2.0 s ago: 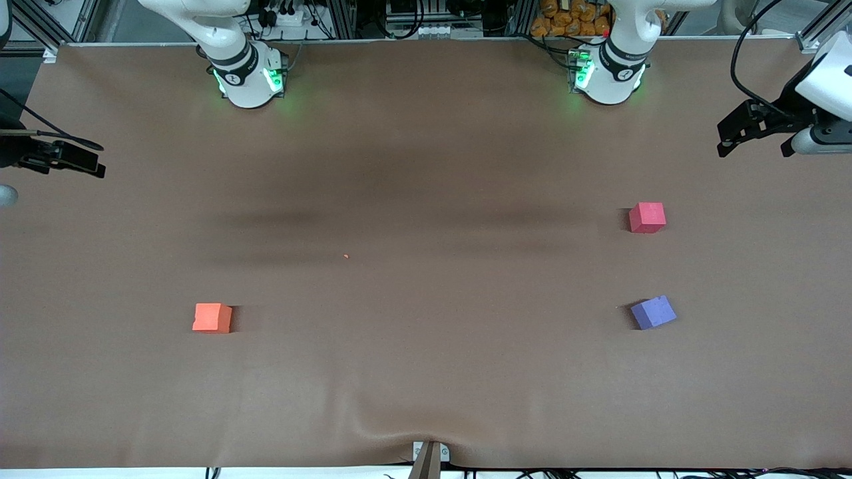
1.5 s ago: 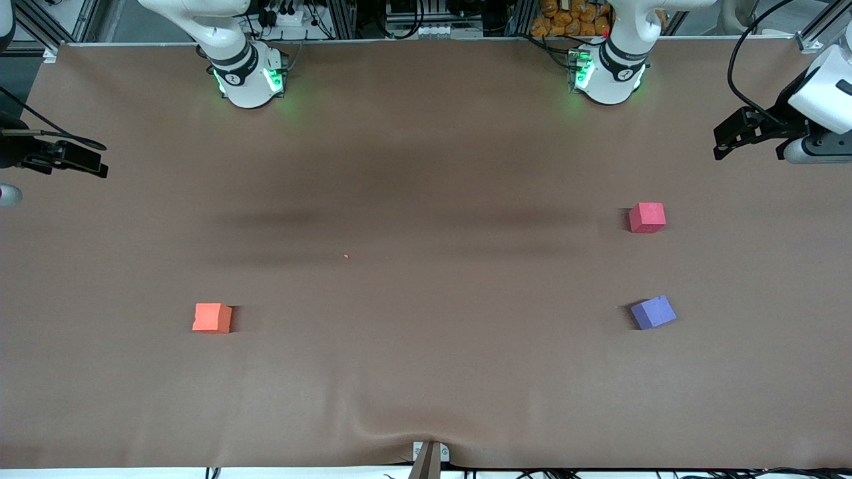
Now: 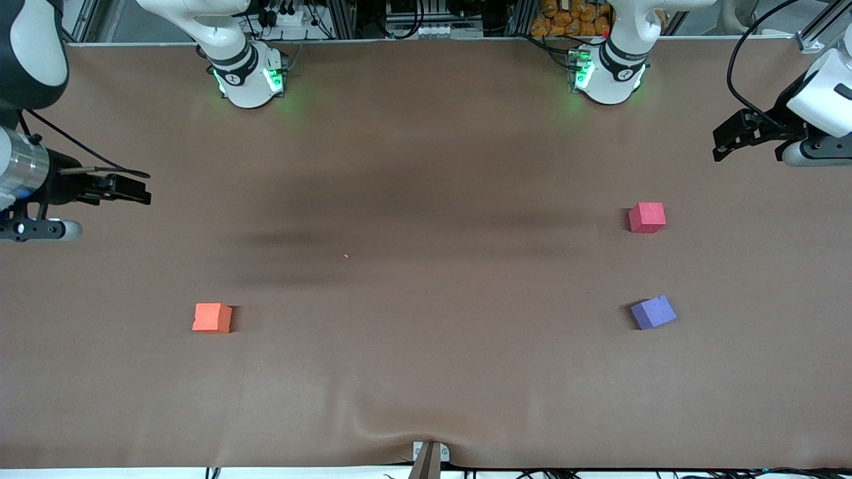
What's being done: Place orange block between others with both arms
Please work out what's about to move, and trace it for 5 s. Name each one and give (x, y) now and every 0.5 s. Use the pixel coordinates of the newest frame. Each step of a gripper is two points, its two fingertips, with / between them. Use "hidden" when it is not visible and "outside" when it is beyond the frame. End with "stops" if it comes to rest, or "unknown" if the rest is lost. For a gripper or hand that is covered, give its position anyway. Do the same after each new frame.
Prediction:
orange block: (212, 318) (212, 318) (212, 318) (212, 318) (212, 318) (212, 318) (212, 318) (212, 318) (219, 316) (256, 297) (340, 259)
robot's left gripper: (717, 157)/(774, 156) (723, 158)/(780, 155) (726, 157)/(784, 155) (728, 158)/(786, 155) (731, 158)/(789, 155) (736, 158)/(794, 155) (735, 158)/(794, 155) (738, 158)/(796, 154) (751, 158)/(810, 153) stops
robot's right gripper: (100, 199)/(147, 198) (108, 221)/(154, 221) (137, 246)/(180, 245) (166, 281)/(206, 279) (186, 305)/(223, 303) (182, 318)/(219, 315) (189, 323)/(226, 320) (194, 321)/(228, 318) (202, 320)/(223, 319) (241, 297)/(260, 299) (330, 252)/(349, 255)

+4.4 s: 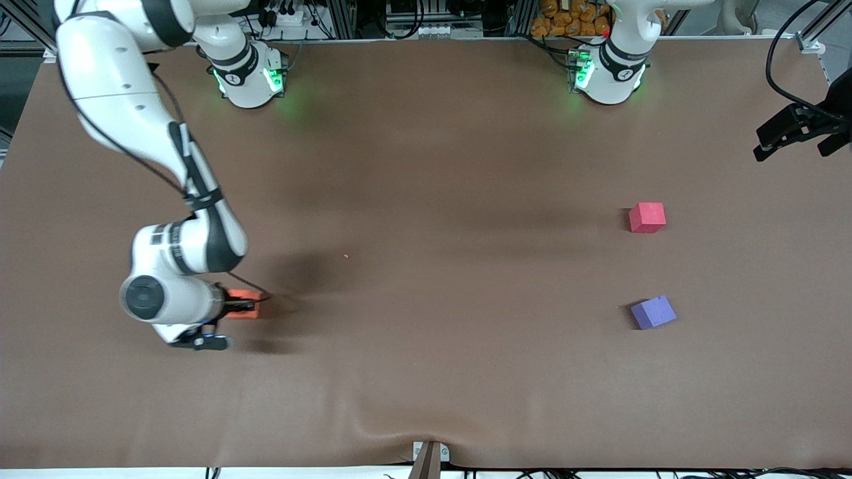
orange block: (242, 303) (330, 263) (395, 243) (417, 241) stops
robot's left gripper: (759, 157)/(818, 151) (757, 157)/(816, 151) (748, 157)/(808, 153) (709, 174)/(767, 174) (652, 198)/(707, 201) (566, 233)/(615, 237) (483, 237)/(528, 239) (431, 230)/(473, 233) (404, 230)/(442, 236) (407, 237)/(442, 242) (405, 241)/(439, 245)
robot's right gripper: (228, 304)/(248, 305) (319, 258)/(338, 261) (387, 238)/(406, 240) (409, 239)/(427, 240) (403, 239)/(433, 241) (375, 229)/(413, 232) (254, 262)/(296, 264) (117, 281)/(161, 272) (92, 252)/(139, 244) (65, 215)/(116, 208) (60, 216)/(113, 207)

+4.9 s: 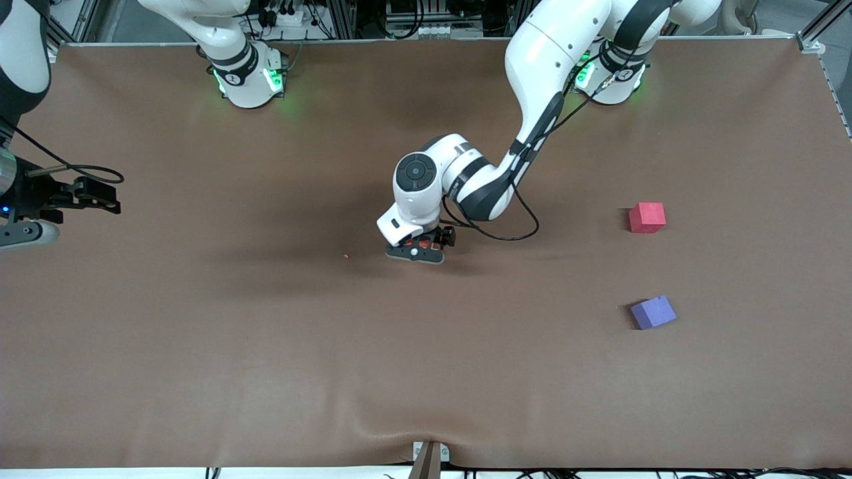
orange block: (421, 241) (420, 240) (422, 252) (494, 268) (599, 274) (637, 267) (662, 263) (663, 262) (655, 261) stops
robot's left gripper: (405, 241)/(440, 246) (409, 240)/(432, 242) (410, 250)/(429, 251) (484, 274)/(507, 271) (594, 275)/(617, 273) (630, 267)/(650, 265) (659, 261)/(678, 261) (657, 260)/(676, 260) (648, 260)/(667, 260) stops
robot's right gripper: (63, 217)/(116, 208) (37, 202)/(93, 194) (36, 199)/(92, 191) (40, 198)/(96, 190) (40, 198)/(96, 190) (41, 198)/(96, 190) (39, 197)/(91, 197) (29, 179)/(83, 179) (8, 170)/(63, 172) (8, 163)/(64, 165) (8, 163)/(64, 165)

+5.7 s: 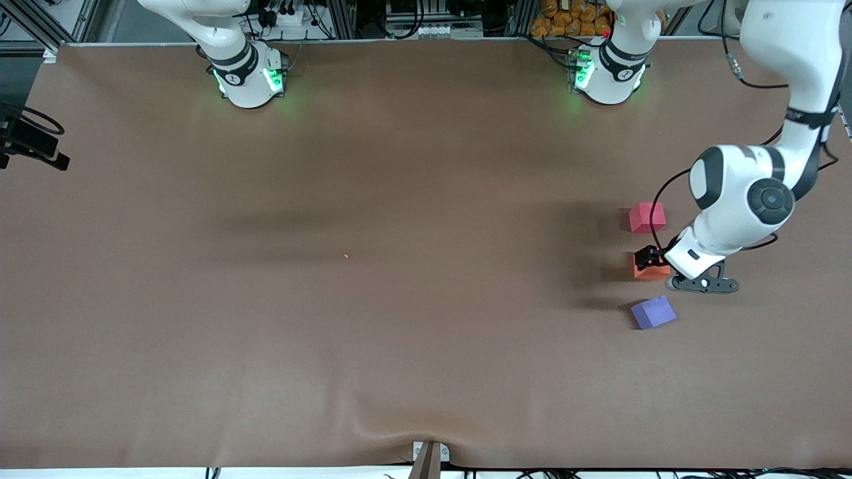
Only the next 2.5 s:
robot's left gripper: (641, 268)/(679, 271) (691, 246)/(740, 247) (724, 236)/(780, 237) (736, 202)/(798, 200) (733, 172)/(795, 169) (737, 156)/(796, 152)

